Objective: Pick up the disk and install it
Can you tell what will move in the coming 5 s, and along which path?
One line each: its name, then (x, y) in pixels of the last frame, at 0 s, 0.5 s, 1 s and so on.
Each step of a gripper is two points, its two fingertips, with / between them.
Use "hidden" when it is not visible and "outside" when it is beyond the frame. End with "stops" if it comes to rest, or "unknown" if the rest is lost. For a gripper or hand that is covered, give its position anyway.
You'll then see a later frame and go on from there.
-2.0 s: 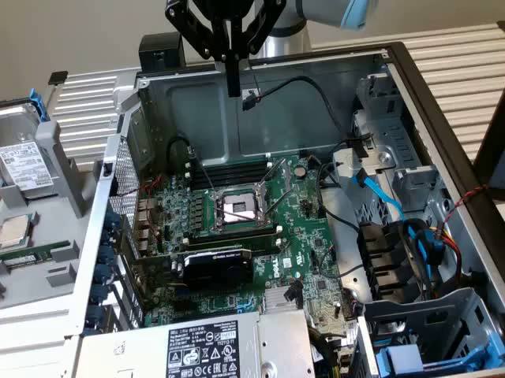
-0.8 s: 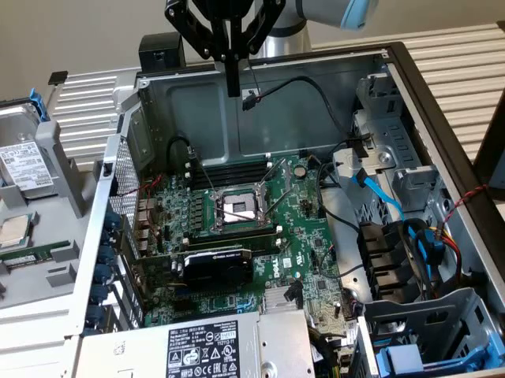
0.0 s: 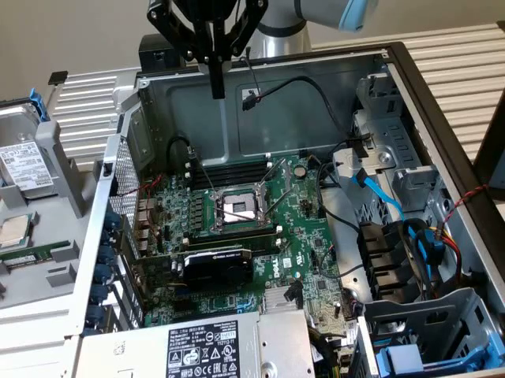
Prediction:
black robot gripper: (216, 98)/(222, 98) (202, 100)/(208, 99) (195, 94)/(200, 93) (186, 91)/(192, 91) (171, 93)/(176, 92) (152, 94)/(158, 94) (131, 96)/(137, 95) (121, 90)/(127, 89) (109, 87)/(115, 86) (93, 86)/(99, 85) (76, 86)/(83, 85)

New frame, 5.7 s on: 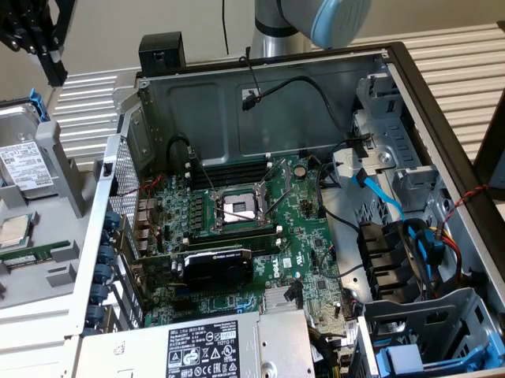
black robot gripper: (54, 86)/(60, 84) (44, 81)/(50, 80) (34, 77)/(40, 75) (26, 74)/(32, 72) (19, 72)/(24, 70) (11, 70)/(17, 69) (3, 68)/(9, 67) outside outside outside outside

